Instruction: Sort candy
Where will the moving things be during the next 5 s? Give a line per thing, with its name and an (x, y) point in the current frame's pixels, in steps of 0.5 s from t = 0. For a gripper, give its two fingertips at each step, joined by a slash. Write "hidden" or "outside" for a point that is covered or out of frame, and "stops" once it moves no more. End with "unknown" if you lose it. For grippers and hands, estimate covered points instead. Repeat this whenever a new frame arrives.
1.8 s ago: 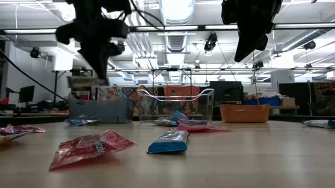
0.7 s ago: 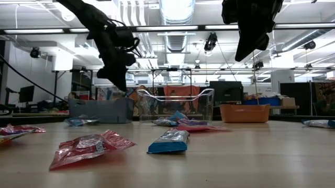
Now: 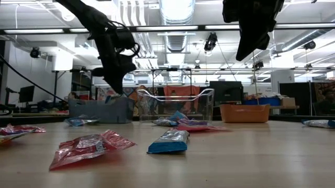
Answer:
silver and blue snack bar: hidden hidden hidden hidden hidden hidden hidden (321, 110) (259, 68) (210, 36) (201, 32)
robot's left gripper: (119, 93)/(119, 93) (117, 92)/(121, 92) (131, 75)/(133, 75) (121, 60)/(115, 57) (120, 54)/(115, 51) (131, 33)/(128, 29) (134, 35)/(131, 31) (136, 35)/(133, 32) (160, 34)/(158, 29) (190, 25)/(190, 19) (194, 29)/(196, 23)
robot's right gripper: (239, 59)/(239, 60) (239, 59)/(239, 59) (246, 60)/(246, 61) (320, 82)/(320, 82) outside outside outside outside (259, 69)/(259, 69) (204, 29)/(204, 29) (200, 27)/(200, 27)

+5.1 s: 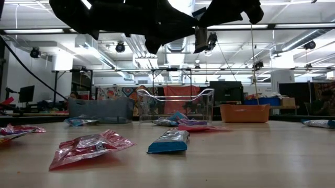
silver and blue snack bar: (200, 32) (203, 35) (206, 82) (218, 117) (225, 124) (228, 124) (236, 124) (242, 114) (213, 53) (188, 36) (188, 36)
robot's left gripper: (194, 30)/(196, 24) (193, 39)/(195, 34) (192, 42)/(194, 37) (188, 49)/(188, 48) (165, 19)/(165, 19) (141, 12)/(141, 12) (138, 24)/(138, 24) (146, 31)/(146, 31) (171, 30)/(171, 30) (174, 33)/(175, 24) (177, 28)/(178, 25)
robot's right gripper: (200, 27)/(200, 27) (201, 27)/(201, 27) (200, 28)/(201, 28) (208, 39)/(208, 39) (229, 86)/(229, 87) (226, 101)/(240, 103) (223, 130)/(239, 130) (232, 119)/(234, 119) (205, 56)/(206, 56) (180, 34)/(181, 34) (179, 35)/(180, 35)

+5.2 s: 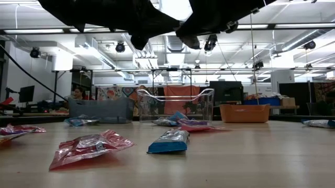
silver and blue snack bar: (188, 37) (160, 50) (132, 64) (110, 87) (104, 98) hidden hidden hidden hidden hidden hidden
red candy packet: (200, 128) (200, 128) (200, 128) (200, 128) (200, 128) (200, 128) (200, 128) (200, 128) (200, 128) (201, 127) (198, 105)
robot's left gripper: (177, 27)/(177, 26) (170, 26)/(170, 26) (131, 44)/(131, 44) (107, 81)/(107, 81) (102, 93)/(105, 95) (114, 71)/(117, 71) (143, 54)/(142, 53) (187, 85)/(189, 85) (186, 116)/(191, 121) (187, 134)/(191, 139) (188, 119)/(188, 120)
robot's right gripper: (178, 35)/(181, 36) (177, 27)/(184, 29) (186, 17)/(192, 22) (188, 26)/(195, 30) (189, 30)/(196, 34) (191, 47)/(197, 52) (217, 78)/(218, 79) (235, 77)/(232, 79) (237, 72)/(234, 74) (233, 68)/(230, 71) (228, 71)/(226, 73)

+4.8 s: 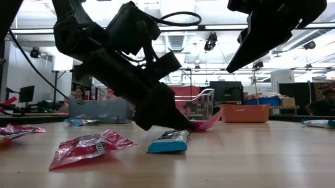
red candy packet: (200, 124) (195, 78) (190, 68) (193, 66) (205, 71) (222, 81) (240, 91) (242, 96) (240, 99) (243, 104) (246, 108)
robot's left gripper: (187, 133)/(187, 134) (181, 79)/(181, 79) (178, 67)/(178, 66) (181, 62)/(181, 62) (166, 57)/(166, 53) (151, 24)/(151, 18) outside outside outside (115, 0)/outside (119, 12)/(119, 7)
robot's right gripper: (232, 69)/(229, 71) (214, 62)/(213, 61) (202, 60)/(201, 58) (198, 67)/(197, 67) (208, 63)/(208, 63) (242, 78)/(242, 78) (246, 88)/(246, 88) (242, 95)/(242, 95) (242, 96)/(243, 97) (243, 95)/(248, 95) (238, 89)/(241, 90)

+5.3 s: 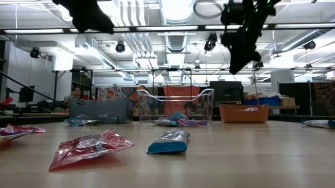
red candy packet: (24, 129) (24, 129) (24, 129) (24, 129) (24, 129) (24, 129) (24, 129) (26, 129) (33, 125) (47, 126) (54, 127)
robot's left gripper: (113, 32)/(113, 28) (71, 75)/(70, 70) (12, 98)/(13, 99) (9, 96)/(13, 97) (12, 101)/(21, 103) (2, 109)/(19, 115) (11, 115)/(35, 121) (19, 128)/(32, 131) (32, 127)/(32, 127) (70, 87)/(70, 87) (63, 94)/(69, 92)
robot's right gripper: (231, 73)/(234, 74) (230, 55)/(231, 56) (230, 56)/(231, 57) (233, 59)/(233, 60) (233, 67)/(233, 68) (233, 67)/(233, 68) (233, 69)/(233, 70) (238, 75)/(238, 76) (236, 73)/(236, 74) (230, 70)/(230, 71) (224, 66)/(224, 67)

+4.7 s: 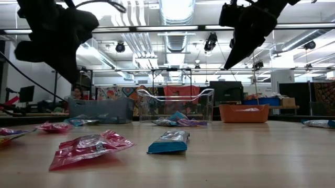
red candy packet: (54, 127) (54, 127) (54, 127) (56, 128) (80, 100) (128, 52) (161, 29) (170, 38) (179, 39) (189, 44) (205, 61)
robot's left gripper: (75, 82)/(75, 82) (53, 106)/(66, 104) (41, 127)/(66, 129) (51, 131)/(60, 133) (60, 121)/(61, 121) (135, 18)/(135, 17) (160, 34)/(160, 34) (171, 49)/(171, 49) (183, 45)/(184, 45) (185, 44)/(189, 45) (142, 30)/(147, 30)
robot's right gripper: (227, 67)/(226, 68) (224, 65)/(224, 67) (224, 65)/(224, 67) (225, 66)/(224, 67) (225, 65)/(224, 67) (197, 31)/(196, 34) outside/(185, 3) (185, 13)/(190, 24) (186, 26)/(191, 34) (189, 32)/(189, 32) (210, 55)/(210, 55)

